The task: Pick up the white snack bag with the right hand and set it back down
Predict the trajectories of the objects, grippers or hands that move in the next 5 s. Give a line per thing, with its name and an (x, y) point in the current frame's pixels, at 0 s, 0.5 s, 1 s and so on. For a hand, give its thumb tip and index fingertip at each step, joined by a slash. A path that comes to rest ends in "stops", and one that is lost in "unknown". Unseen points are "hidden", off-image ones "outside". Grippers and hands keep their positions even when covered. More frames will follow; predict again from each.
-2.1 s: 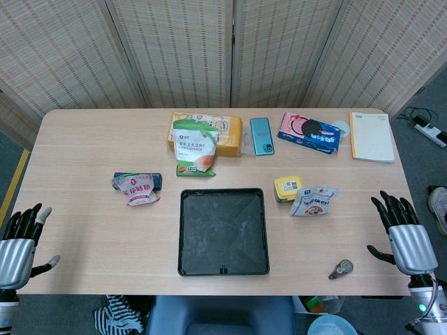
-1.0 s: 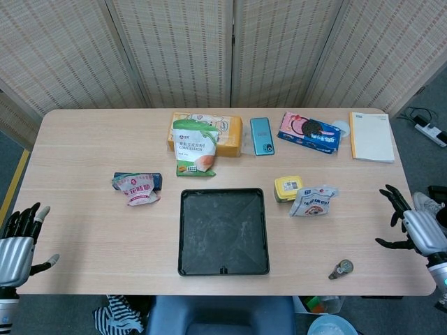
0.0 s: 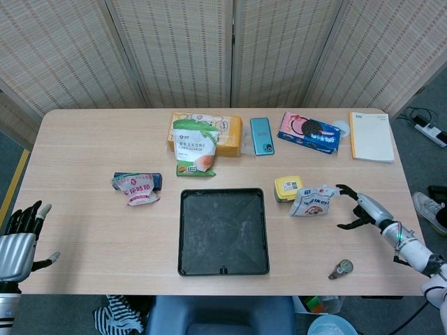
white snack bag: (314, 201) (314, 201) (315, 208) (313, 210) (311, 225) (303, 230) (300, 234) (300, 234) (299, 235) (298, 234) (296, 233)
right robot hand: (337, 225)/(337, 190) (325, 221)/(327, 190) (319, 216)/(322, 200) (320, 218)/(326, 209) (328, 238)/(327, 228) (324, 243)/(317, 224) (345, 244)/(323, 208) (334, 242)/(309, 210) (324, 243)/(298, 211) (319, 241)/(293, 211) (314, 238)/(294, 215)

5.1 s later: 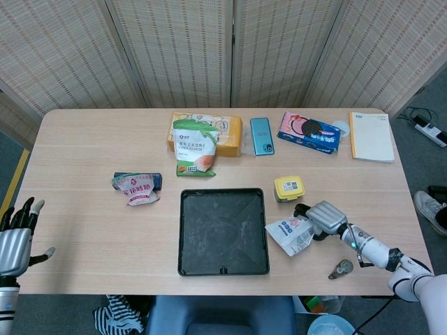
white snack bag: (295, 232) (295, 230) (309, 227) (314, 219) (299, 205) (275, 207) (271, 208) (271, 210) (272, 210) (275, 209) (282, 211)
right robot hand: (314, 237)/(295, 216) (312, 236)/(298, 216) (315, 237)/(305, 218) (316, 230)/(314, 212) (305, 217)/(297, 201) (272, 221)/(266, 206) (265, 224)/(259, 207) (263, 227)/(258, 209) (264, 228)/(260, 211) (267, 225)/(263, 209) (285, 221)/(281, 204)

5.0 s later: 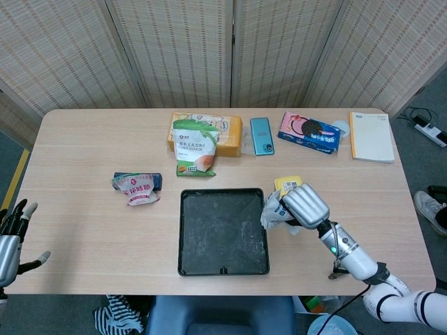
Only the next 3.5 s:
white snack bag: (282, 211) (317, 213) (330, 220) (331, 224) (333, 225) (337, 226) (337, 227) (340, 229)
left robot hand: (50, 253)/(36, 204) (53, 253)/(42, 204) (54, 253)/(44, 204) stops
right robot hand: (285, 221)/(281, 204) (319, 223)/(316, 205) (333, 229)/(327, 212) (333, 233)/(327, 216) (335, 234)/(328, 216) (340, 233)/(331, 214) (343, 230)/(330, 205) (347, 227)/(326, 189)

